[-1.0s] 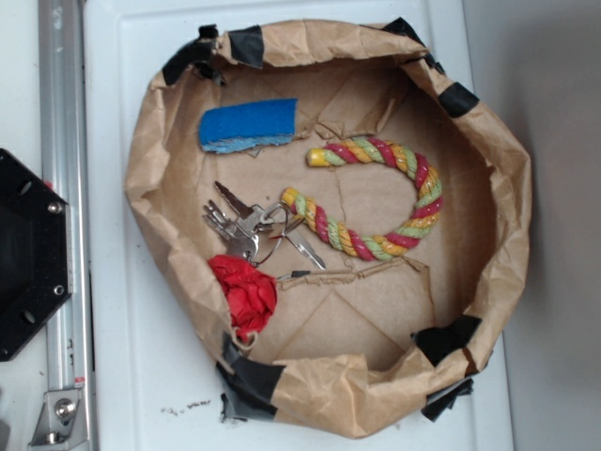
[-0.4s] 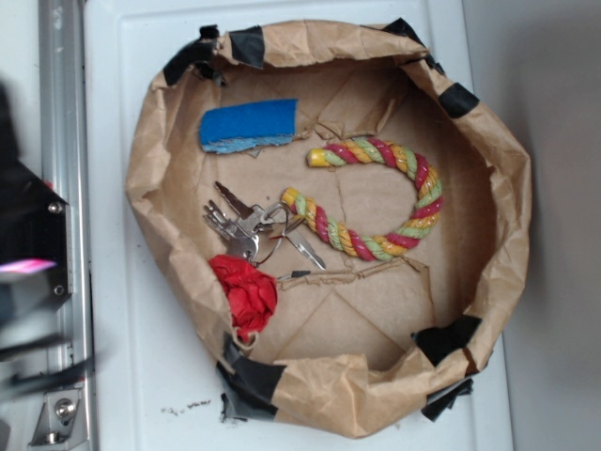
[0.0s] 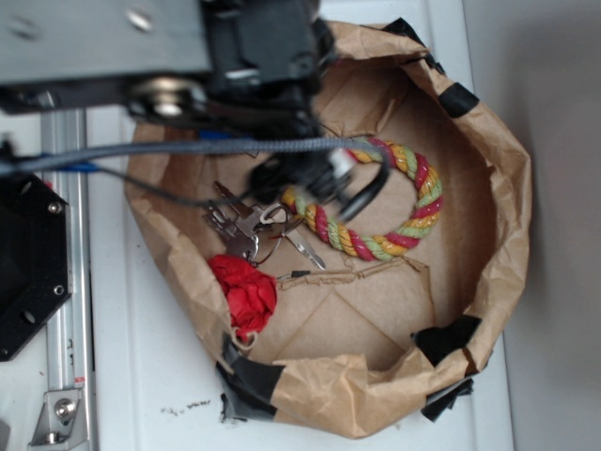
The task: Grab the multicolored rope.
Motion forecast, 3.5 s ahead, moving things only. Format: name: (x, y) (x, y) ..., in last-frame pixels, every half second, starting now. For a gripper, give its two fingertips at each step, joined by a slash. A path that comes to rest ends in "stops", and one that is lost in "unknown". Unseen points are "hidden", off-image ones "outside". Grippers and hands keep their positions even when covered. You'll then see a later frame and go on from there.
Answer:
multicolored rope: (364, 198) (364, 198) (364, 198) (364, 198) (364, 198) (363, 197) (347, 191) (308, 178)
black robot gripper: (221, 150)/(282, 105) (291, 164)/(355, 117) (305, 167)/(369, 120) (364, 181)/(429, 141) (385, 190)/(451, 160) (398, 185)/(446, 179) (396, 185)/(421, 182) (352, 182)/(378, 180)

